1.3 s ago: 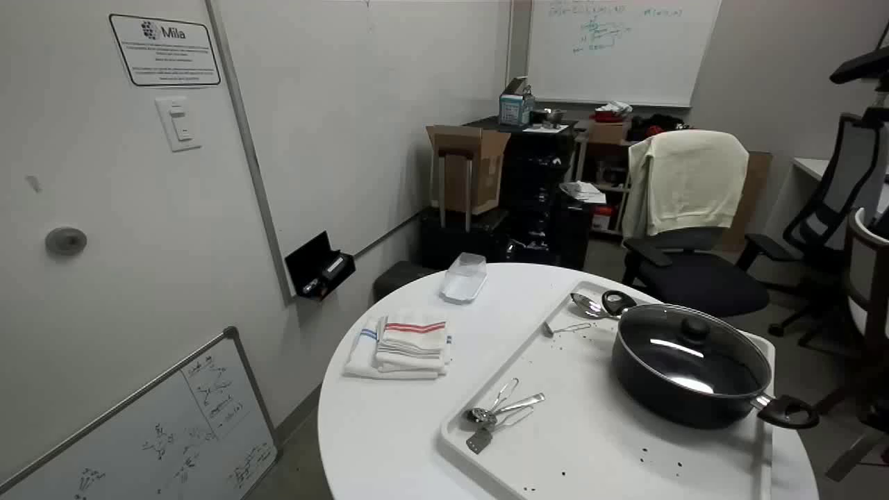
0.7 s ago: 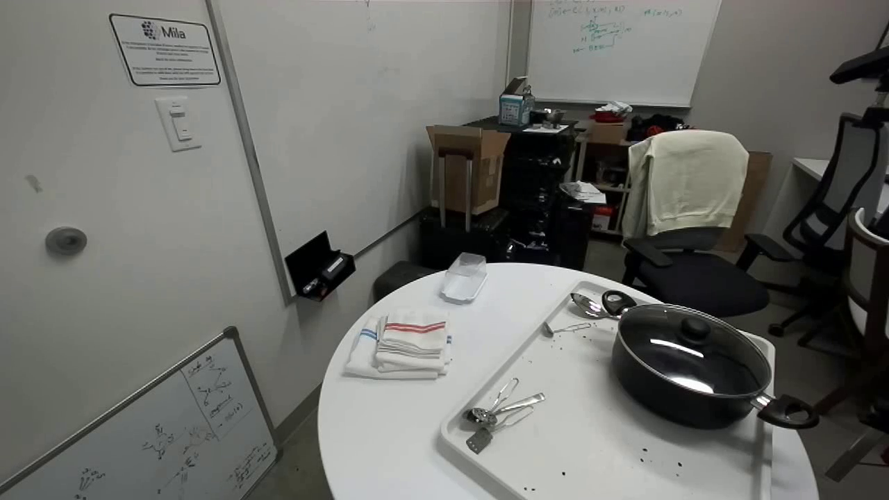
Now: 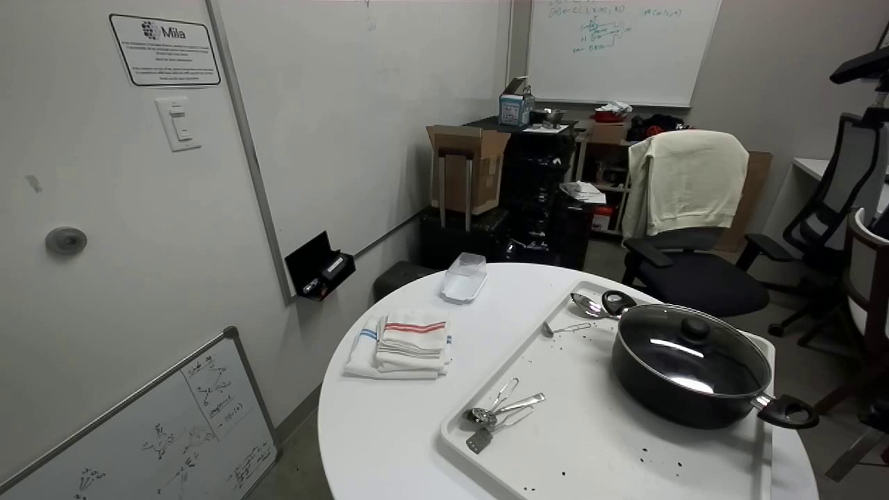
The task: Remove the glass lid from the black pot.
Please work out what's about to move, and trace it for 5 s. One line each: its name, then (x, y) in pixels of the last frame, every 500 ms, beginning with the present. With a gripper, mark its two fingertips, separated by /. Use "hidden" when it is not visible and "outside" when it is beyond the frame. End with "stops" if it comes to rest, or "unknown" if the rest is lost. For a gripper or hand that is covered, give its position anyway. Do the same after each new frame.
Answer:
gripper: (880, 232)/outside (830, 240)/(832, 276) (782, 253)/(769, 281) (765, 268)/(746, 293) (751, 284)/(730, 306) (734, 304)/(711, 324) (717, 312)/(694, 332) (705, 318)/(683, 338) (697, 323)/(680, 338) stops

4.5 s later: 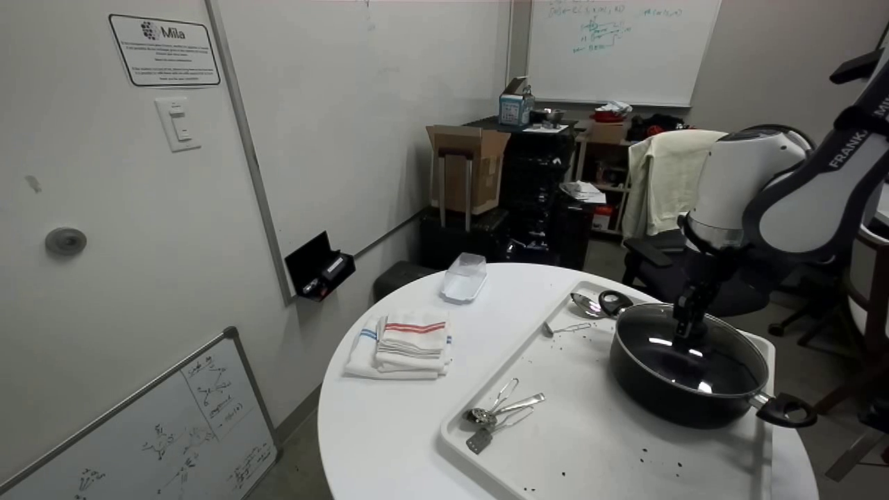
glass lid with black knob: (690, 349) (688, 340) (685, 332) (674, 331) (653, 342) (635, 373) (628, 400) (623, 427) (619, 453) stops
gripper: (692, 324)/(681, 334) (691, 320)/(680, 330) (688, 303)/(679, 313) (676, 301)/(669, 312) (652, 307)/(647, 323) (631, 332)/(628, 353) (614, 370)/(613, 394) (607, 399)/(605, 424) (611, 421)/(610, 447) (611, 423)/(611, 449) (617, 407)/(615, 448)

